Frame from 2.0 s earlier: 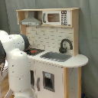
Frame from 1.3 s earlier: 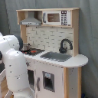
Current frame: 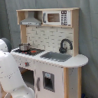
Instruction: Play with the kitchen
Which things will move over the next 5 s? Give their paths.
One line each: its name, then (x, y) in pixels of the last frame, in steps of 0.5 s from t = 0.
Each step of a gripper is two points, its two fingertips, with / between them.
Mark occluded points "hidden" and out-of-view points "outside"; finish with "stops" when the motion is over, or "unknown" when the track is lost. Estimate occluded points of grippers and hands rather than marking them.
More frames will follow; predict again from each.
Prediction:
white toy oven door with window: (3, 85) (3, 85) (3, 85) (3, 85) (3, 85) (3, 85) (3, 85) (3, 85) (4, 85) (7, 86) (14, 85)

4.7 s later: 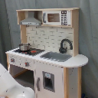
white toy oven door with window: (9, 86) (16, 84) (20, 82) (22, 81) stops
robot gripper: (2, 74)/(8, 78) (11, 72)/(16, 76) (13, 70)/(19, 74) (11, 68)/(17, 73) (7, 66)/(13, 71) (5, 64)/(11, 69) (5, 63)/(11, 69) (5, 62)/(12, 68) (7, 61)/(13, 67) (8, 60)/(14, 66) (8, 59)/(14, 65)

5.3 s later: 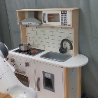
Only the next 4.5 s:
robot gripper: (8, 58)/(15, 65) (10, 57)/(16, 64) (11, 58)/(15, 63) (11, 58)/(14, 62) (11, 59)/(15, 61) (11, 59)/(14, 61) (10, 60)/(15, 61) (10, 60)/(14, 60) (10, 60)/(14, 60) (9, 60)/(16, 61)

